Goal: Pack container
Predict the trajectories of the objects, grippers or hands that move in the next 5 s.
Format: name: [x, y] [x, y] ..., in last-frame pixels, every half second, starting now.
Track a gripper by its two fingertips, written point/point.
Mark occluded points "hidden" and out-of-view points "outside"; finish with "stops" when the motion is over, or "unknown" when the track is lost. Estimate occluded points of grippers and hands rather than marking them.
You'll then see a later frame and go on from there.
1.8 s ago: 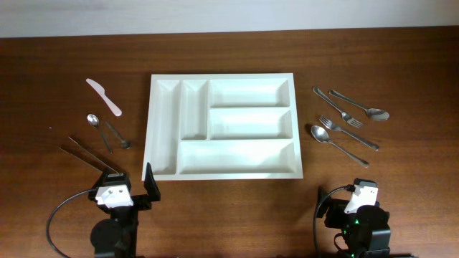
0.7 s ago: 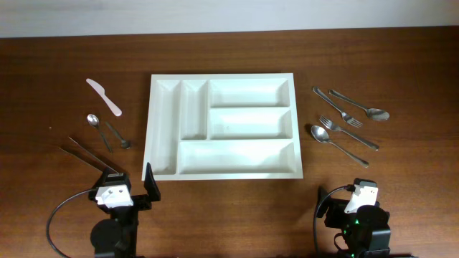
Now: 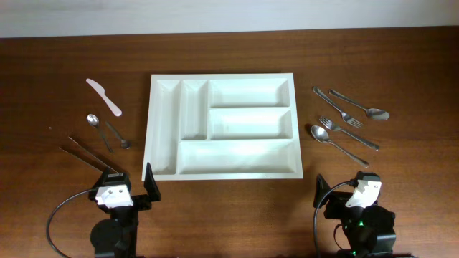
large metal spoon: [361, 106] [361, 106] [361, 106] [361, 106] [361, 106] [361, 106] [361, 106] [361, 106] [355, 104] [347, 98] [343, 90]
robot's right gripper: [319, 176]/[353, 179] [329, 161]/[366, 161] [351, 133]/[398, 139] [325, 133]/[361, 139] [359, 127]/[390, 140] [363, 110]/[388, 127] [378, 112]/[398, 130] [373, 104]/[390, 121] [366, 101]/[379, 115] [368, 108]/[368, 108] [366, 101]/[366, 101]

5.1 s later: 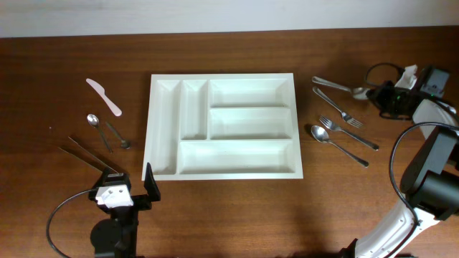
large metal spoon: [343, 87] [336, 71] [295, 66] [274, 79] [259, 94] [252, 102] stops
metal fork: [338, 108] [338, 108] [338, 108] [338, 108] [338, 108] [338, 108] [338, 108] [337, 108] [337, 107] [337, 104] [339, 86]
robot's right gripper: [368, 94]/[369, 94] [372, 70]/[372, 70] [328, 62]/[328, 62] [295, 75]/[295, 75] [276, 88]/[283, 89] [303, 94]/[319, 97] [340, 102]/[362, 103] [334, 103]/[357, 99] [333, 111]/[346, 110] [337, 111]/[337, 111] [341, 91]/[342, 91]

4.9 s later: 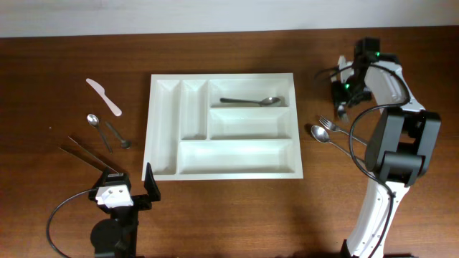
metal fork: [339, 97] [339, 57] [283, 85] [265, 109] [251, 128] stops
robot's right gripper: [338, 104]/[338, 104] [338, 62]/[338, 62] [282, 88]/[282, 88] [259, 130]/[259, 130] [254, 128]/[256, 115] [315, 81]/[333, 84] [351, 92]/[373, 112] [344, 131]/[357, 152] [331, 123]/[336, 144] [340, 123]/[342, 146] [345, 118]/[348, 138]

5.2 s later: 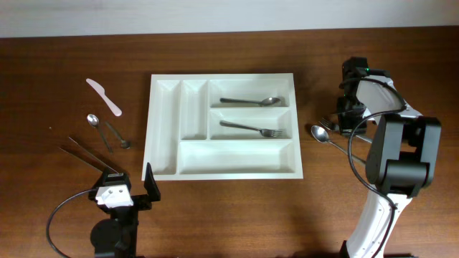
metal fork: [349, 133] [351, 131] [351, 123] [349, 109] [346, 98] [339, 96] [305, 104] [271, 112] [253, 118] [246, 121] [246, 121]
robot's right gripper: [346, 121]/[348, 139] [347, 134]/[347, 136] [347, 128]/[347, 128] [344, 111]/[344, 111] [341, 105]/[341, 105] [336, 99]/[336, 99] [306, 98]/[306, 98] [263, 115]/[264, 115] [248, 122]/[250, 126] [268, 113]/[279, 119] [302, 102]/[315, 102]

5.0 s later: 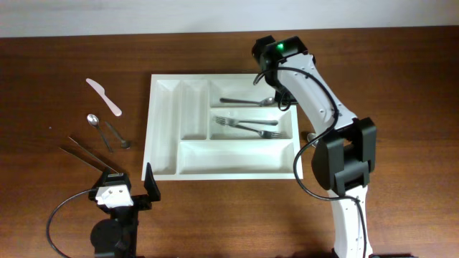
large metal spoon: [337, 150] [337, 150] [337, 150] [337, 150] [337, 150] [337, 151] [336, 152] [339, 149] [343, 146] [345, 144] [347, 141]
robot's right gripper: [302, 102]/[315, 102] [339, 101]/[354, 103] [332, 131]/[346, 132] [321, 151]/[334, 152] [326, 150]/[339, 148] [323, 153]/[336, 151] [330, 149]/[334, 149] [335, 149]/[335, 149] [358, 109]/[358, 109] stops

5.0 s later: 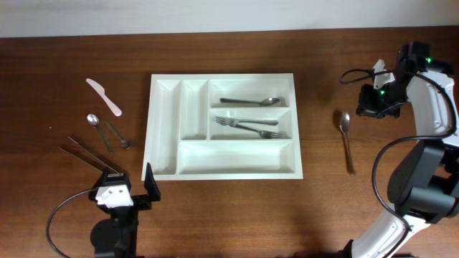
large metal spoon: [347, 141] [346, 144] [346, 144] [346, 144] [348, 145] [350, 145] [350, 144] [351, 143] [347, 136] [331, 117] [316, 97]
robot's right gripper: [358, 112]/[358, 112] [349, 121]/[363, 124] [342, 144]/[352, 147] [339, 146]/[347, 147] [348, 142]/[350, 142] [349, 142]/[349, 142] [349, 142]/[349, 142] [349, 140]/[349, 140] [350, 136]/[350, 136] [353, 121]/[353, 121] [324, 84]/[324, 84]

